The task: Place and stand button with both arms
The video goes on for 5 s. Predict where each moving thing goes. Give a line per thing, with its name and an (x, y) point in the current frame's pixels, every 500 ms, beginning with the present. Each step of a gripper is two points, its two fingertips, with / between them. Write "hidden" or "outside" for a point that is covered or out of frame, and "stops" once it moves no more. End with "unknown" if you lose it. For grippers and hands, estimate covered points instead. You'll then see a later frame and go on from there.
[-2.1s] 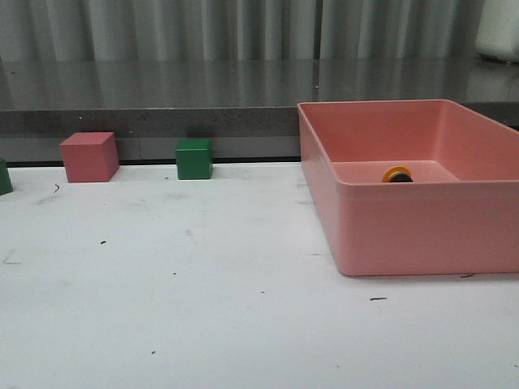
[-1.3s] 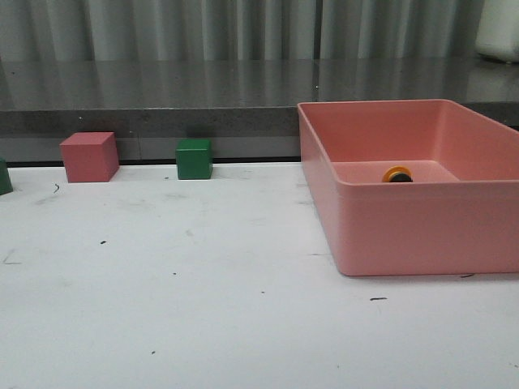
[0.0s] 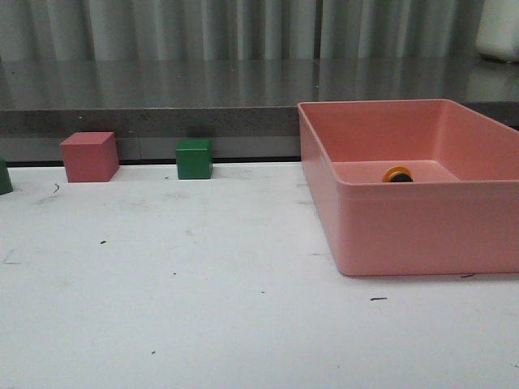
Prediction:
yellow-capped push button: (403, 192) (403, 192) (403, 192) (403, 192) (403, 192) (403, 192) (403, 192) (403, 192) (407, 170) (350, 126) (240, 126)
robot's right gripper: outside outside outside outside outside (429, 112)/(485, 111) (389, 175)/(438, 173) (381, 201)/(422, 200) (390, 199)/(420, 198) (350, 108)/(382, 107) (199, 132)/(239, 132)

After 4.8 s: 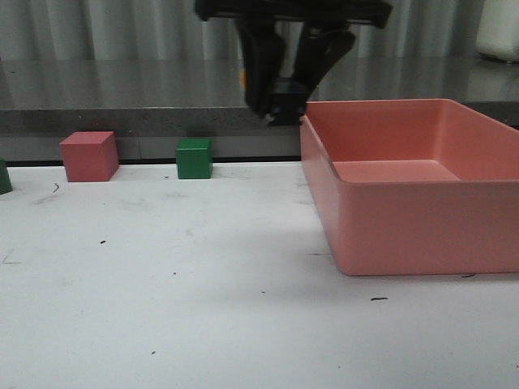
yellow-capped push button: (275, 96) (172, 187) (159, 244) (156, 250) (154, 255) stops
robot's left gripper: outside outside outside outside outside outside outside outside outside outside (49, 151)/(122, 146)
robot's right gripper: (254, 106)/(290, 105) (147, 200)/(189, 203) (136, 255)/(175, 259) (122, 258)/(175, 265) (147, 148)/(204, 148) outside outside outside outside stops

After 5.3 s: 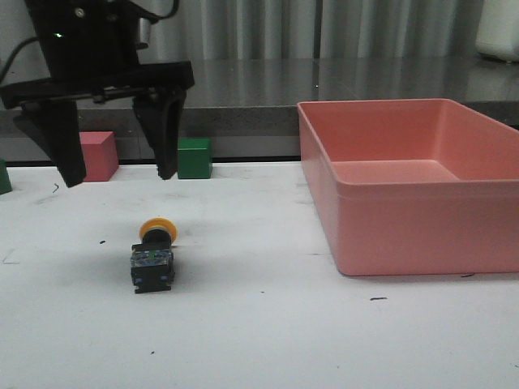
yellow-capped push button: (154, 255) (154, 255) (154, 255) (151, 245) (112, 154) hidden (1, 165) (9, 176) (28, 197) (38, 212) (41, 221)
robot's left gripper: (89, 186)/(159, 180) (118, 233)/(182, 228) (117, 263)/(181, 260) (140, 251)/(169, 249) (108, 150)/(136, 152) outside outside outside/(16, 156) (18, 184)/(47, 187) (31, 216)/(57, 219) (24, 221)/(63, 226)

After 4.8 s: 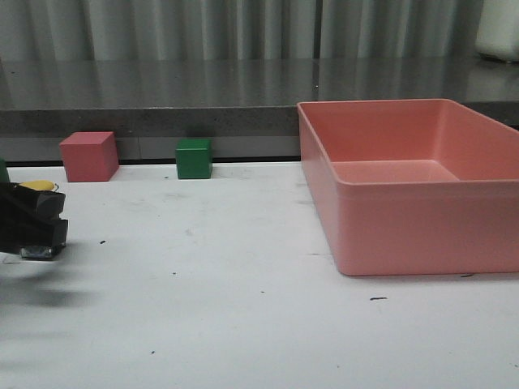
robot's left gripper: (32, 215)/(61, 219) outside/(40, 190) outside outside outside outside outside outside outside outside outside

